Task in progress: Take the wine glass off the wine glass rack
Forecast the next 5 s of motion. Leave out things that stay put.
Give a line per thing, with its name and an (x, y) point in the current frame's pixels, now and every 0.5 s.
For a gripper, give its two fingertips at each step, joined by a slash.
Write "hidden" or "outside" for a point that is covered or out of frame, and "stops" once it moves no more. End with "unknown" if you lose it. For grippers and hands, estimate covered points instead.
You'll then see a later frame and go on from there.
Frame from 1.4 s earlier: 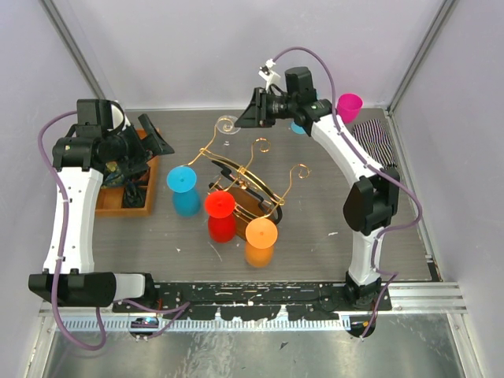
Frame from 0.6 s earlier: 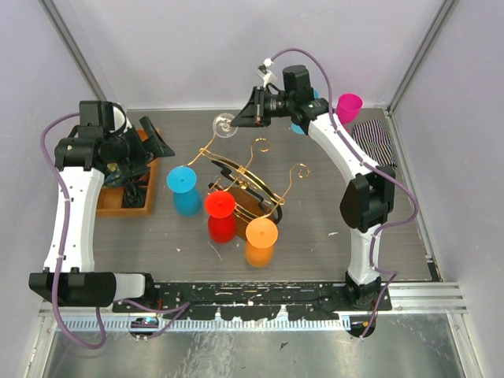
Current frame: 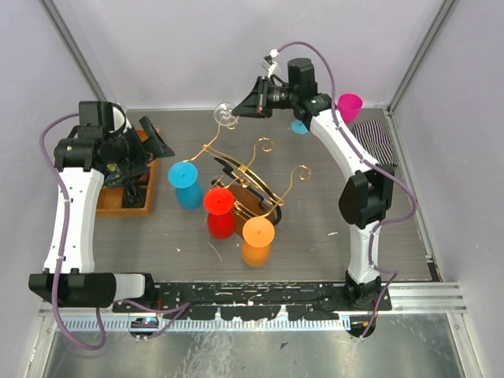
clear wine glass: (227, 119) (236, 113) (245, 108) (243, 103) (220, 101) (199, 102) (186, 112) (184, 117) (184, 117) (183, 116) (164, 102)
robot's left gripper: (149, 168)/(172, 153) (149, 168)/(172, 153) (150, 161)/(172, 145) (147, 126)/(167, 109) (154, 110)/(170, 93) (173, 100)/(178, 79) (178, 97)/(178, 75) (182, 103)/(181, 84) (184, 103)/(184, 88) (185, 104)/(184, 90) (155, 91)/(151, 76)
robot's right gripper: (233, 113)/(234, 113) (230, 123)/(230, 124) (261, 106)/(261, 106) (243, 112)/(243, 112) (231, 126)/(231, 125) (212, 132)/(212, 132) (197, 148)/(197, 147) (197, 148)/(197, 147) (198, 149)/(198, 148) (199, 158)/(200, 130) (216, 149)/(226, 112)

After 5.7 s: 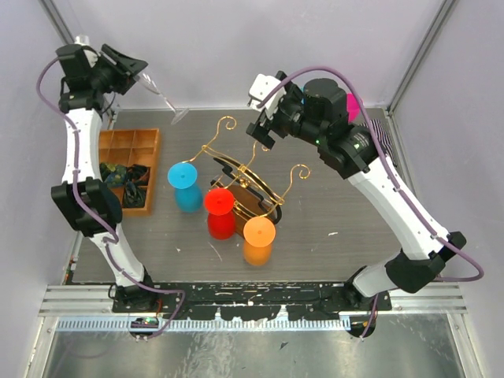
clear wine glass: (155, 89) (171, 120) (168, 129) hidden hidden hidden (164, 135) stops
robot's left gripper: (139, 76)/(146, 64) (160, 113)/(173, 106) (149, 111)/(163, 105) (145, 113)/(158, 107) (145, 118)/(164, 109) (148, 124)/(170, 114) (140, 116)/(163, 103) (134, 110)/(160, 97) (123, 131)/(132, 120) (158, 167)/(161, 158) (167, 177)/(169, 170)
robot's right gripper: (249, 126)/(267, 93) (248, 133)/(264, 102) (250, 136)/(266, 107) (247, 135)/(263, 106) (244, 137)/(260, 109) (244, 137)/(260, 109) (230, 130)/(242, 117) (213, 164)/(223, 155) (222, 159)/(233, 151) (221, 156)/(232, 148) (221, 155)/(233, 147)

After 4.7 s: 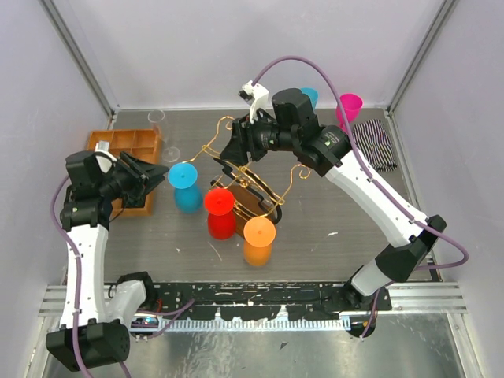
blue wine glass: (185, 187) (186, 186) (186, 186) (186, 187) (186, 185) (184, 182) (178, 179) (179, 173) (189, 168) (201, 172) (200, 149)
robot's left gripper: (164, 176)/(167, 167) (168, 177)/(170, 170) (171, 174)/(172, 172) (173, 174)/(173, 174) (172, 171)/(172, 171) (170, 166)/(170, 166) (165, 168)/(165, 168) (162, 156)/(162, 156) (175, 151)/(175, 151) (183, 157)/(183, 157) (180, 133)/(180, 133)
robot's right gripper: (221, 156)/(232, 148) (221, 155)/(233, 147) (222, 155)/(234, 148) (223, 157)/(235, 149) (224, 157)/(235, 149) (225, 159)/(236, 150) (228, 161)/(240, 153) (229, 160)/(241, 152) (229, 160)/(241, 152) (229, 160)/(241, 152) (240, 144)/(253, 143)

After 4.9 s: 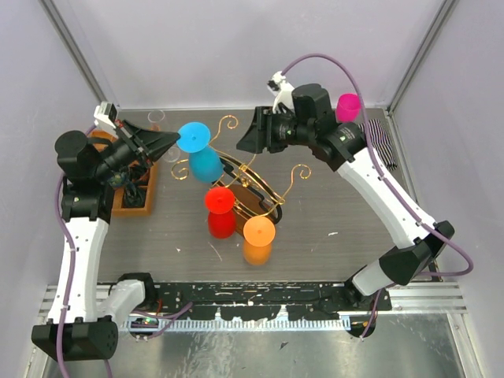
blue wine glass: (200, 152) (202, 126) (205, 100) (207, 83) (208, 80) (209, 76) (212, 76) (259, 71) (316, 65) (363, 85) (381, 121)
robot's left gripper: (180, 135)/(180, 135) (180, 118)/(180, 118) (178, 86)/(178, 86) (183, 62)/(183, 62) (183, 63)/(183, 63) (183, 65)/(183, 65) (183, 66)/(183, 66) (187, 65)/(177, 66) (175, 68)/(163, 68) (176, 83)/(165, 81) (178, 95)/(170, 93)
robot's right gripper: (238, 146)/(251, 144) (236, 135)/(249, 141) (237, 115)/(247, 131) (238, 88)/(237, 121) (231, 63)/(223, 97) (220, 61)/(212, 95) (223, 58)/(214, 91) (227, 58)/(218, 87) (318, 48)/(311, 73) (381, 55)/(385, 77) (399, 85)/(417, 103)

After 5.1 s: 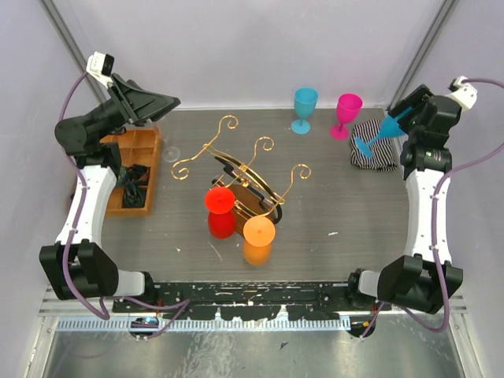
blue wine glass: (384, 132) (363, 152) (352, 148) (348, 146) stops
robot's left gripper: (178, 99)/(172, 96) (181, 109)/(176, 104) (181, 108)/(177, 103) (181, 108)/(178, 102) (181, 107)/(178, 101) (182, 108)/(179, 101) (182, 113)/(180, 106) (177, 136)/(181, 127) (169, 148)/(176, 139) (165, 151)/(173, 142) (166, 155)/(174, 146)
robot's right gripper: (400, 104)/(419, 120) (372, 123)/(396, 132) (349, 127)/(372, 131) (346, 121)/(368, 125) (342, 123)/(367, 128) (340, 128)/(367, 133) (343, 97)/(375, 103) (293, 105)/(309, 104) (244, 183)/(257, 183) (234, 195)/(247, 196) (223, 197)/(235, 197)

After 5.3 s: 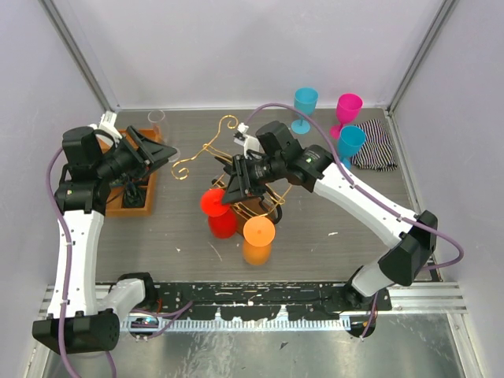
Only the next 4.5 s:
red wine glass: (219, 213) (216, 209) (213, 200) (225, 196) (237, 198) (240, 181) (240, 146) (233, 123) (219, 119) (215, 123)
robot's left gripper: (168, 158)/(175, 149) (168, 158)/(175, 149) (169, 159)/(176, 150) (169, 160)/(176, 151) (169, 161)/(176, 151) (171, 161)/(177, 151) (177, 122)/(179, 110) (203, 115)/(208, 93) (216, 122)/(222, 101) (218, 120)/(224, 99)
robot's right gripper: (223, 202)/(227, 202) (223, 201)/(225, 201) (214, 193)/(215, 193) (231, 181)/(231, 181) (246, 197)/(247, 197) (251, 187)/(252, 186) (254, 161)/(254, 159) (241, 146)/(241, 145) (230, 148)/(230, 146) (228, 151)/(228, 150)

